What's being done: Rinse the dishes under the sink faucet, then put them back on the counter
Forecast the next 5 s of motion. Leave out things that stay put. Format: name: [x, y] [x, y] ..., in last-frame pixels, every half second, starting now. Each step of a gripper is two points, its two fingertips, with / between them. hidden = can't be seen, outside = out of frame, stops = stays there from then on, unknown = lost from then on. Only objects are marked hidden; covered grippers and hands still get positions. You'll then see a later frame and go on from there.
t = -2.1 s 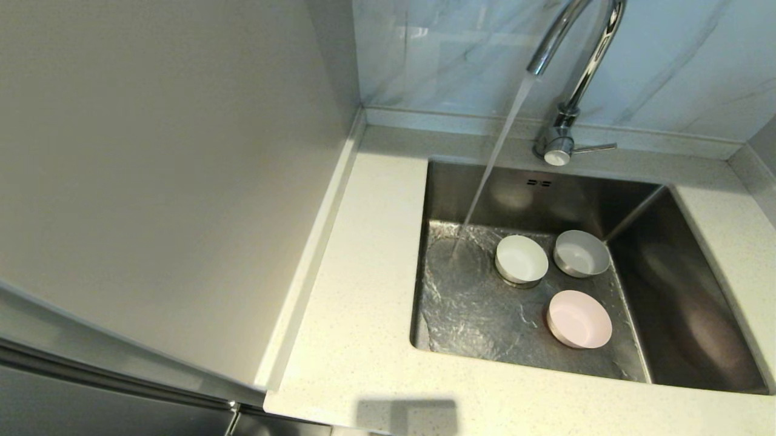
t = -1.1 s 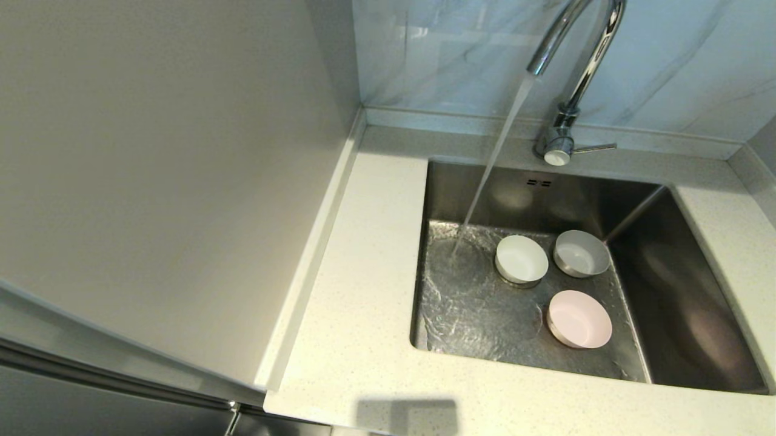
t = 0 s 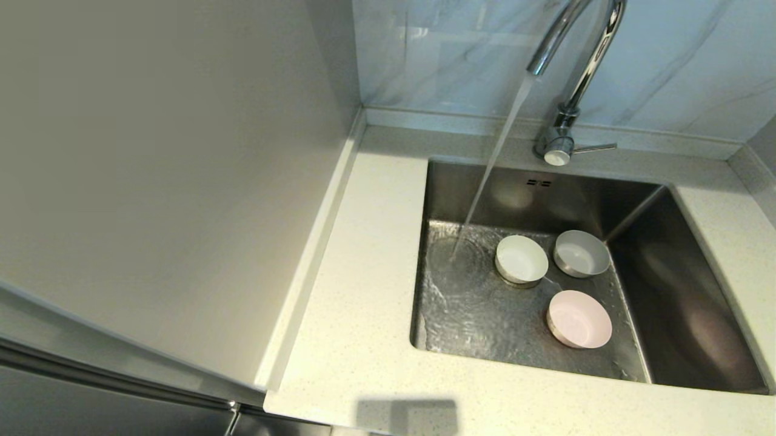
robot's right gripper: outside outside outside outside outside [700, 170]/[701, 169] [675, 171]/[676, 170] [656, 173]/[657, 172] [632, 175]/[633, 175] [608, 164]/[609, 163] [598, 152]/[599, 152]

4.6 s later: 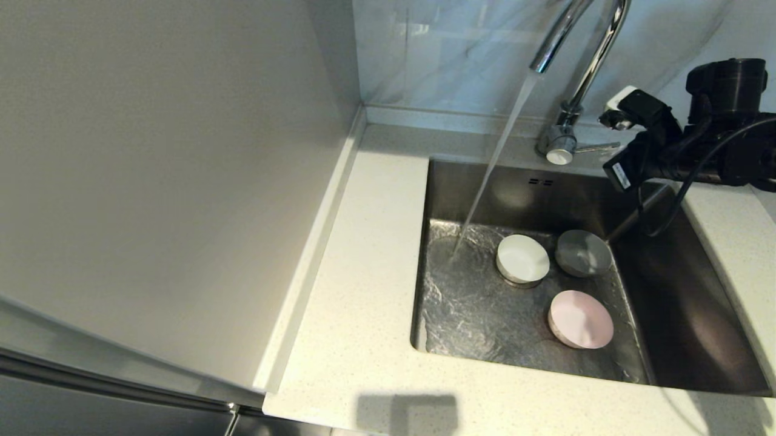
robot's right gripper: [606, 161]/[607, 160] [597, 152]/[598, 151] [595, 150]/[596, 150] [595, 148]/[596, 147] [596, 146]/[597, 145] [601, 140]/[602, 139] [642, 139]/[644, 139] [667, 213]/[668, 212] [629, 238]/[630, 237] [590, 252]/[610, 238] [575, 265]/[602, 245]

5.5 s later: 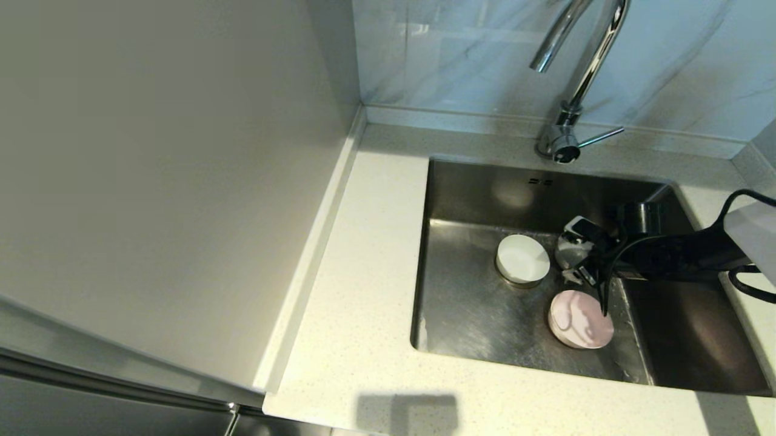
gray bowl: [582, 253] [587, 251] [591, 250] [626, 231] [665, 209] [688, 194] [705, 181] [719, 172] [726, 172] stops
robot's right gripper: [568, 276]/[597, 253] [563, 274]/[589, 255] [575, 266]/[576, 265] [582, 256]/[582, 255] [625, 233]/[626, 233] [682, 161]/[683, 161] [685, 169]/[686, 168] [694, 176]/[695, 175] [700, 180]/[709, 176] [694, 181]/[732, 162] [697, 184]/[747, 157]

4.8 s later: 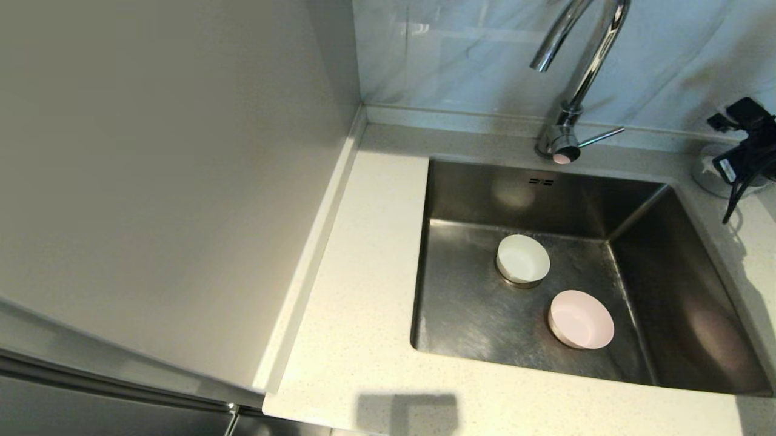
white bowl: [523, 259] [523, 259] [523, 259] [523, 259] [523, 259] [523, 259] [523, 259] [537, 253] [563, 241] [628, 222] [709, 203]
robot's right gripper: [706, 165]/[756, 141] [652, 222]/[696, 195] [585, 240]/[622, 213] [554, 256]/[589, 233] [535, 260]/[569, 240] [528, 266]/[561, 249] [534, 270]/[554, 259] [547, 259]/[548, 259] [578, 237]/[579, 237] [641, 215]/[642, 214] [767, 185]/[768, 184]

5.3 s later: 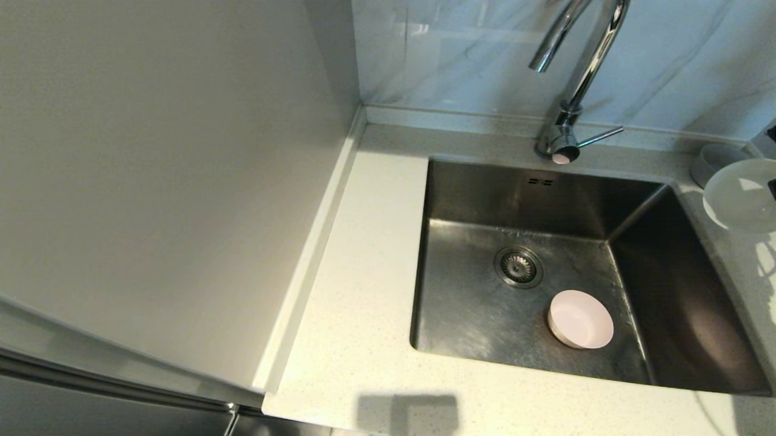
white bowl: [748, 196] [752, 208] [756, 220] [761, 230] [764, 236] [764, 236] [764, 236] [764, 236] hidden hidden [764, 236]
robot's right gripper: outside outside [771, 216]/outside [758, 209]/outside [671, 217]/[719, 192] [588, 248]/[636, 224] [579, 288]/[634, 274] [553, 329]/[606, 320] [536, 325]/[586, 318] [525, 322]/[572, 315] [525, 315]/[570, 309]

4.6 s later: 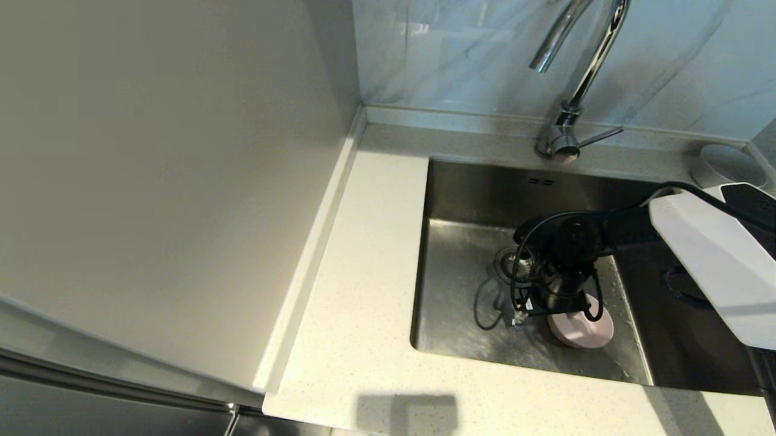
pink bowl: [580, 320] [580, 320] [582, 314] [585, 307] [599, 274] [609, 231] [595, 207] [534, 193] [540, 185] [563, 179] [586, 173]
robot's right gripper: [523, 320]/[569, 313] [526, 315]/[571, 309] [538, 315]/[567, 311] [553, 310]/[555, 309] [558, 283]/[559, 283] [593, 220]/[594, 220] [567, 197]/[569, 197] [515, 153]/[515, 154] [478, 91]/[478, 94] [472, 102]/[472, 104] [580, 125]/[580, 127]

